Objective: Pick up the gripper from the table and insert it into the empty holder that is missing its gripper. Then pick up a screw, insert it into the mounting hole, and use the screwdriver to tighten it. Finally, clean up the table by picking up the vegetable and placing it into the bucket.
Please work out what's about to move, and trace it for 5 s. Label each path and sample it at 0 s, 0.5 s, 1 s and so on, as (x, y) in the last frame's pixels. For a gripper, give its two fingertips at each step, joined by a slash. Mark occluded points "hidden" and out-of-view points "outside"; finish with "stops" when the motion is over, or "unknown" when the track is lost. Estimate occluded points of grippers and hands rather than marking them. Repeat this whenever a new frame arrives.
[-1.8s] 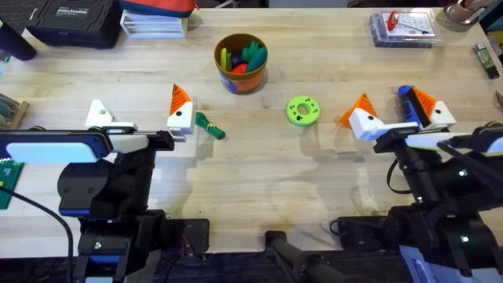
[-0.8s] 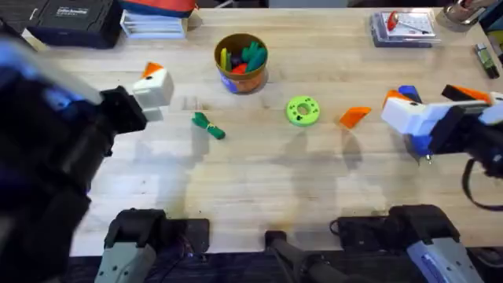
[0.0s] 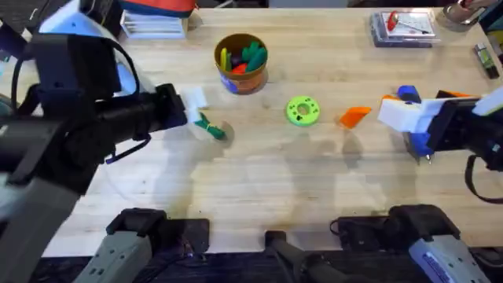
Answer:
left gripper: (143, 77)/(200, 98) (197, 35)/(281, 68) (197, 43)/(277, 75) (186, 69)/(266, 117) (198, 92)/(264, 138) (207, 107)/(264, 153) (211, 110)/(266, 159) (214, 112)/(268, 164) stops
right gripper: (383, 97)/(438, 92) (376, 126)/(432, 124) (373, 141)/(428, 140) (373, 141)/(428, 140) (373, 141)/(428, 140) (373, 141)/(428, 140) (373, 141)/(428, 140) (374, 120)/(427, 118) (367, 98)/(412, 91) (347, 118)/(379, 105) (346, 125)/(366, 111)

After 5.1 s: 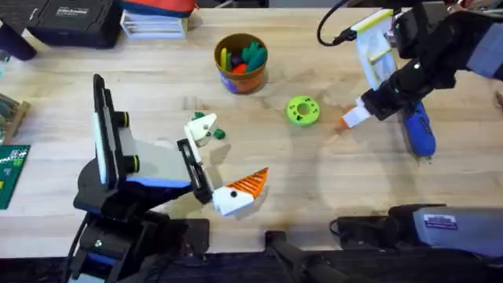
orange gripper finger: (355, 117) (357, 116) (363, 95) (318, 94) (267, 133) (255, 131) (243, 129) (230, 127) (223, 126) (216, 124) (213, 123)
left gripper: (216, 114)/(269, 167) (216, 114)/(269, 167) (216, 114)/(269, 167) (216, 114)/(269, 167) (216, 114)/(269, 167) (216, 114)/(269, 166) (215, 113)/(268, 166) (215, 113)/(268, 165) (212, 111)/(266, 161) (209, 110)/(264, 157) (206, 108)/(263, 153)
right gripper: (346, 126)/(365, 112) (354, 122)/(362, 113) (363, 99)/(369, 91) (320, 95)/(325, 89) (269, 128)/(273, 136) (257, 126)/(261, 135) (245, 124)/(249, 133) (233, 122)/(237, 132) (223, 120)/(227, 131) (213, 118)/(217, 130) (207, 115)/(213, 128)

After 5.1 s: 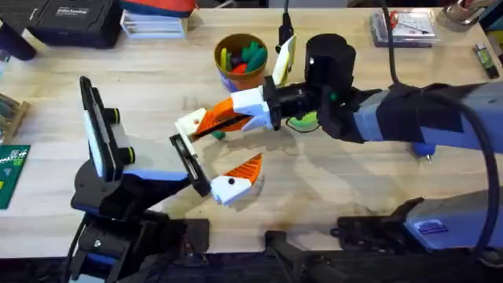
left gripper: (205, 108)/(263, 153) (202, 105)/(260, 149) (201, 105)/(260, 148) (205, 107)/(262, 152) (227, 116)/(265, 159) (241, 122)/(267, 164) stops
right gripper: (207, 115)/(212, 127) (204, 112)/(208, 125) (203, 112)/(208, 125) (202, 115)/(207, 127) (203, 115)/(209, 132) (219, 111)/(230, 130) (244, 105)/(261, 123) (270, 108)/(296, 117) (288, 129)/(310, 122) (294, 122)/(307, 117) (296, 120)/(303, 117)

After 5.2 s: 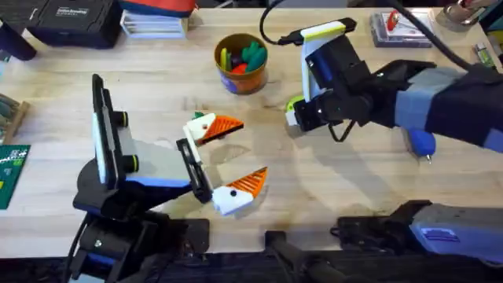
right gripper: (297, 119)/(301, 117) (299, 118)/(303, 116) (290, 103)/(293, 100) (242, 105)/(246, 102) (210, 122)/(214, 120) (206, 130)/(210, 127) (204, 130)/(208, 128) (204, 131)/(209, 127) (204, 132)/(211, 126) (201, 141)/(222, 113) (244, 119)/(273, 91)

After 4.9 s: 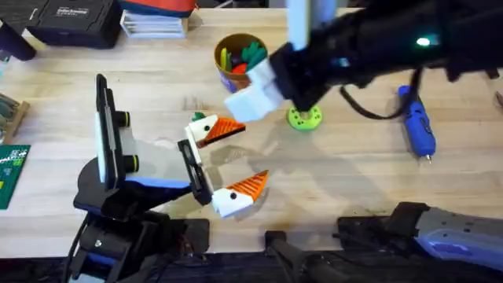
orange gripper finger: (222, 130) (222, 130) (228, 141) (233, 147) stops
small black screw: (207, 128) (207, 128) (211, 140) (214, 148) stops
blue electric screwdriver: (417, 123) (417, 123) (417, 123) (417, 123) (417, 123) (417, 123) (417, 123) (417, 123) (419, 119) (426, 102) (440, 64)
left gripper: (246, 127)/(269, 170) (246, 127)/(269, 170) (251, 138)/(261, 157) (255, 144)/(256, 145) stops
right gripper: (234, 112)/(263, 85) (281, 149)/(312, 117) (302, 192)/(317, 141) (301, 186)/(320, 138) (330, 132)/(358, 110) (399, 97)/(432, 83) (395, 108)/(428, 94) (387, 112)/(420, 99) (398, 103)/(422, 95) (412, 81)/(431, 76) (431, 41)/(451, 33)

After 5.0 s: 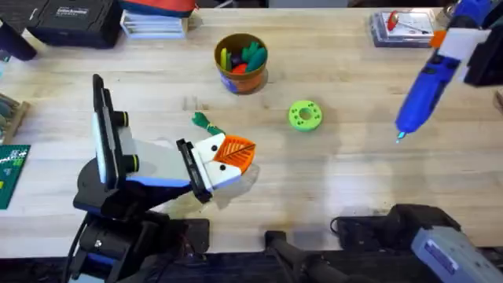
blue electric screwdriver: (440, 64) (387, 60) (288, 60) (231, 65) (217, 71) (214, 74) (212, 75) (211, 75) (203, 59) (238, 66) (281, 76)
right gripper: (431, 41)/(451, 33) (387, 38)/(402, 24) (275, 46)/(296, 22) (210, 63)/(231, 36) (194, 73)/(215, 47) (191, 76)/(211, 50) (189, 77)/(209, 51) (188, 76)/(208, 50) (177, 62)/(199, 36) (216, 72)/(236, 50) (265, 86)/(282, 69)

